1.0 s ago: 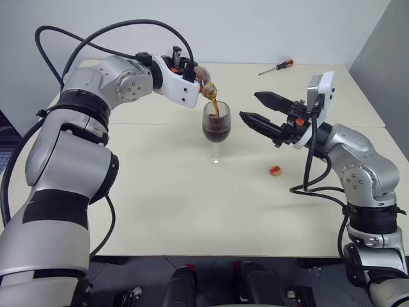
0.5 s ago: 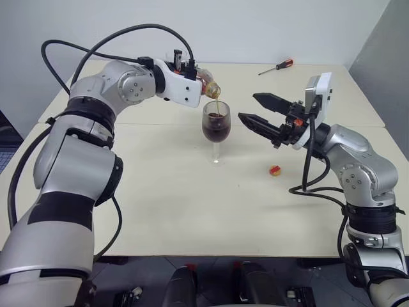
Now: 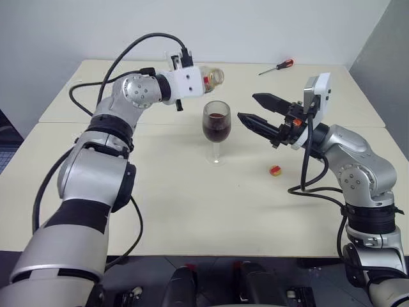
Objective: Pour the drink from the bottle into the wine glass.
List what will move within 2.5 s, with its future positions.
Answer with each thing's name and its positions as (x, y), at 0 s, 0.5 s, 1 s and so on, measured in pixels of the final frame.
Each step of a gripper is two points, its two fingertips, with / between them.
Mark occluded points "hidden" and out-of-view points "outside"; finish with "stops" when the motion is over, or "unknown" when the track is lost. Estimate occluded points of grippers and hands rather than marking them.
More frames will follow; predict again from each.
clear plastic cola bottle: (190, 83) (163, 98) (137, 113) (117, 129) stops
left gripper: (192, 70)/(197, 90) (160, 90)/(172, 103) (128, 109)/(147, 116) (104, 127)/(128, 129) (104, 138)/(131, 140) (105, 148)/(134, 151)
right gripper: (237, 114)/(252, 95) (229, 133)/(244, 114) (221, 152)/(235, 132) (213, 167)/(229, 146) (220, 171)/(236, 151) (227, 175)/(242, 155)

